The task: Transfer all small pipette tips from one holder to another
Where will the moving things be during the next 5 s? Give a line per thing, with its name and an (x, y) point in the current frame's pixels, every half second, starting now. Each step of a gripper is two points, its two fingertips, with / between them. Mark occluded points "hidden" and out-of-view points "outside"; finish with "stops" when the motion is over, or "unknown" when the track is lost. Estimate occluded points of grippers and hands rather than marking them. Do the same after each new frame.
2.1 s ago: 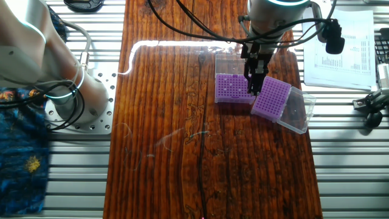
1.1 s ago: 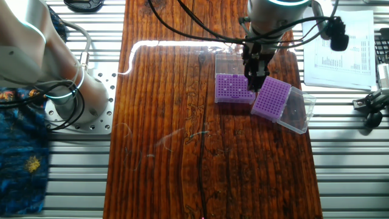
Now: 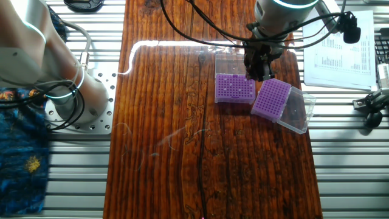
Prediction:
gripper: (250, 78)/(250, 78) (249, 80)/(249, 80) (247, 84)/(247, 84) (247, 86)/(247, 86) (248, 87)/(248, 87) (240, 89)/(240, 89) (230, 85)/(231, 86) (228, 84)/(230, 89) (228, 88)/(229, 89) (226, 89)/(226, 89) (225, 89)/(227, 93)

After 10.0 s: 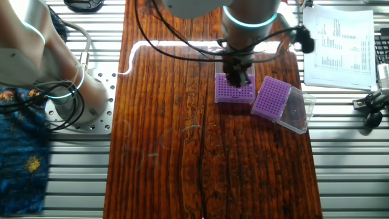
small clear pipette tip: (230, 84) (249, 86) (269, 100) (273, 106) (270, 106) (267, 105) (266, 105) stops
gripper: (232, 84)/(232, 84) (251, 88)/(251, 88) (269, 99)/(269, 100) (273, 104)/(274, 105) (268, 105)/(269, 106) (268, 104)/(268, 105) stops

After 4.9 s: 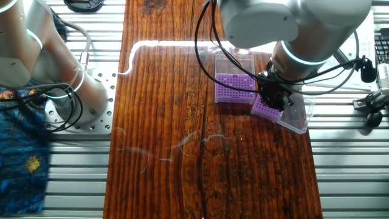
gripper: (265, 104)/(266, 105) (265, 104)/(266, 105) (266, 104)/(266, 105) (266, 104)/(266, 105) (265, 104)/(266, 105) (260, 97)/(265, 105) (248, 88)/(256, 101) (244, 86)/(248, 95) (244, 89)/(246, 95) (241, 88)/(243, 93) (240, 89)/(243, 94)

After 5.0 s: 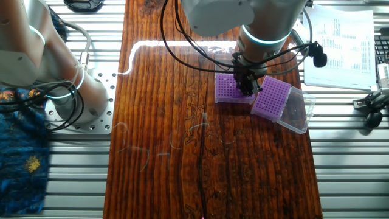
small clear pipette tip: (239, 92) (239, 92) (239, 92) (239, 92) (240, 91) (241, 88) (247, 90) (261, 98) (269, 102) (272, 105) (273, 107)
gripper: (240, 89)/(243, 94) (240, 89)/(242, 94) (240, 89)/(242, 94) (241, 91)/(241, 92) (241, 90)/(241, 91) (242, 88)/(242, 88) (250, 87)/(250, 88) (263, 98)/(263, 98) (270, 101)/(271, 101) (273, 105)/(273, 106) (274, 107)/(275, 107)

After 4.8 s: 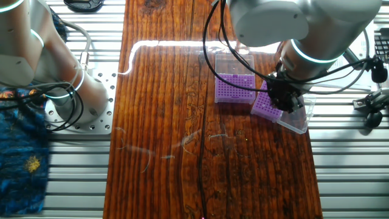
gripper: (274, 106)/(275, 107) (274, 108)/(275, 108) (275, 107)/(275, 108) (275, 108)/(276, 108) (275, 108)/(276, 109) (275, 108)/(275, 109) (273, 106)/(277, 111) (270, 99)/(273, 105) (256, 88)/(259, 93) (243, 85)/(245, 91) (237, 82)/(238, 88)

